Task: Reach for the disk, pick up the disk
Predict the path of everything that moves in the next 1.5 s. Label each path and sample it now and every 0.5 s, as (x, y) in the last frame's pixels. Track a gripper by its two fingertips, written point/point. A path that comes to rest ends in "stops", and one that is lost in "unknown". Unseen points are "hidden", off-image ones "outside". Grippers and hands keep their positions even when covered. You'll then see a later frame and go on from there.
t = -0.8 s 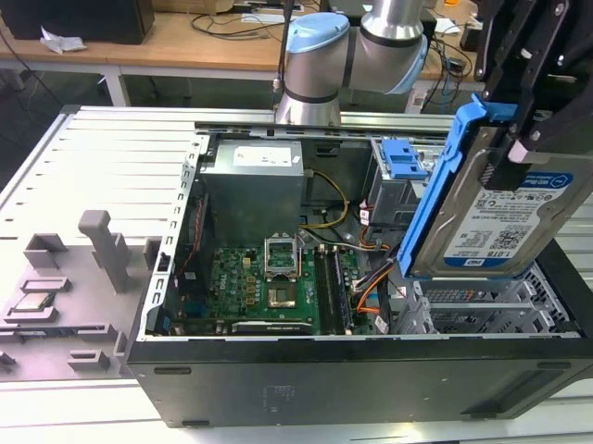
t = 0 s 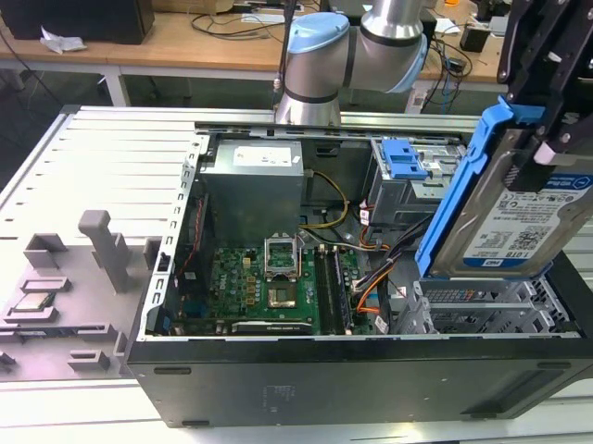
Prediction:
hard disk in blue caddy: (522, 200) (529, 203) (529, 213) (524, 228)
black robot gripper: (524, 186)/(519, 174) (532, 189)/(526, 177) (532, 201)/(526, 189) (527, 219)/(522, 207)

